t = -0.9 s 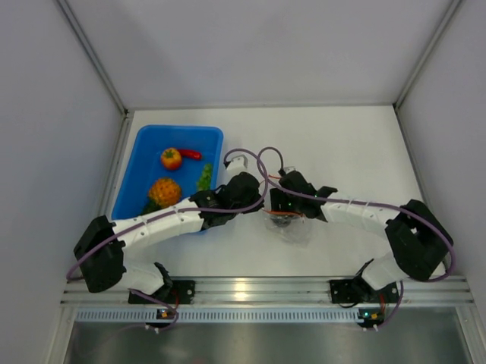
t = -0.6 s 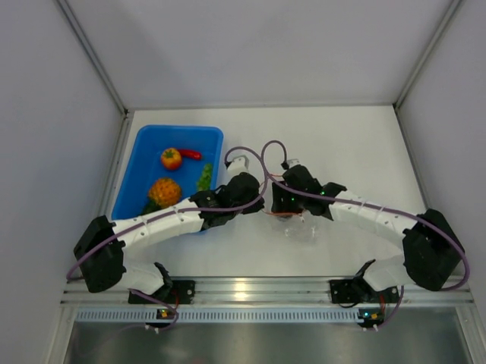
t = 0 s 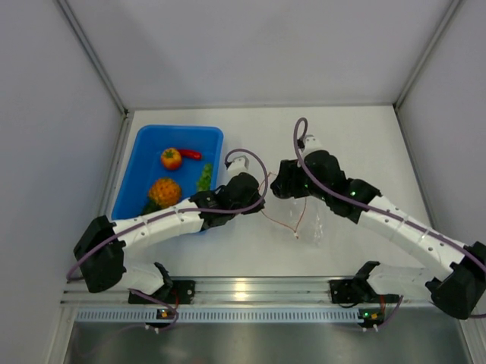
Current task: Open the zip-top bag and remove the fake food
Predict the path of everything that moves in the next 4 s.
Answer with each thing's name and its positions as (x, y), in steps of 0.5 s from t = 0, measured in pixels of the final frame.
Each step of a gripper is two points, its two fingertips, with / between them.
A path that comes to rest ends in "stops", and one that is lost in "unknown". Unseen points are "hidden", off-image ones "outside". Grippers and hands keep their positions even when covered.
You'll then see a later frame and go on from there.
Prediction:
clear zip-top bag with orange zipper: (294, 210) (295, 216) (287, 219) (279, 221) (275, 220) (282, 209) (309, 186) (315, 174) (314, 172)
dark round fake fruit: (281, 189) (276, 178) (247, 176) (216, 179) (192, 183) (190, 189) hidden (190, 191) hidden
robot's left gripper: (263, 201)/(263, 201) (259, 208)/(260, 208) (248, 214)/(249, 214) (241, 217)/(242, 217) (240, 217)/(240, 217) (248, 206)/(249, 206) (282, 176)/(282, 176) (269, 159)/(291, 154) (229, 141)/(256, 137)
robot's right gripper: (273, 185)/(289, 182) (268, 174)/(284, 171) (227, 146)/(242, 141) (192, 153)/(205, 147) (187, 157)/(206, 145) (252, 118)/(278, 111) (325, 145)/(357, 144) (344, 163)/(377, 163) (345, 172)/(378, 174)

